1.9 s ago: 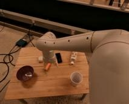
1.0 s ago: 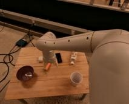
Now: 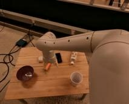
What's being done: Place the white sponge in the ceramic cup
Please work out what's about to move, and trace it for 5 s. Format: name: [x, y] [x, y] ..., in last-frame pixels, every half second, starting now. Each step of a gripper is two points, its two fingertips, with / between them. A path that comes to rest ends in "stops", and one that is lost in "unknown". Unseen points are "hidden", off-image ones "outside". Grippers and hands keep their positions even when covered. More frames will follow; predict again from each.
robot's right gripper: [45, 69]/[58, 67] [45, 69]/[58, 67] [45, 69]/[58, 67] [46, 68]/[58, 66] [46, 65]/[57, 63] [43, 64]/[53, 61] [41, 62]/[51, 59] [39, 61]/[48, 57] [37, 61]/[46, 57] [35, 62]/[44, 57] [35, 62]/[43, 57]

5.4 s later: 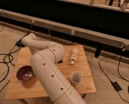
white sponge: hidden hidden hidden hidden hidden hidden hidden hidden hidden [62, 63] [66, 67]
robot's right gripper: [35, 62]/[44, 57] [36, 62]/[44, 57] [36, 62]/[44, 57] [38, 61]/[44, 58] [43, 58]/[44, 58] [44, 57]/[45, 56] [46, 54]/[46, 54] [48, 55]/[49, 55] [53, 57]/[54, 57] [58, 60]/[59, 60] [62, 63]/[63, 63]

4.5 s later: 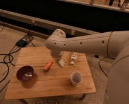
white sponge: [62, 63] [66, 67] [68, 69] [68, 69] [68, 69] [71, 63] [72, 67] [74, 71] [76, 75] [77, 76] [78, 76]
robot's right gripper: [58, 60]/[59, 60] [62, 63]/[63, 63] [63, 65]/[64, 65] [63, 65]/[64, 65] [63, 65]/[64, 65] [66, 59]/[67, 59] [67, 62]/[68, 63] [70, 67]/[71, 67] [72, 70]/[73, 71] [74, 71]/[75, 71] [74, 71]/[75, 71]

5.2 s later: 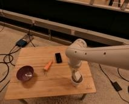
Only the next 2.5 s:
white sponge: [78, 76] [78, 75] [78, 77] [78, 78] stops
robot's right gripper: [73, 70]/[76, 71] [68, 68]/[80, 72] [66, 68]/[81, 72] [66, 68]/[81, 73] [66, 68]/[81, 72] [62, 67]/[76, 70]

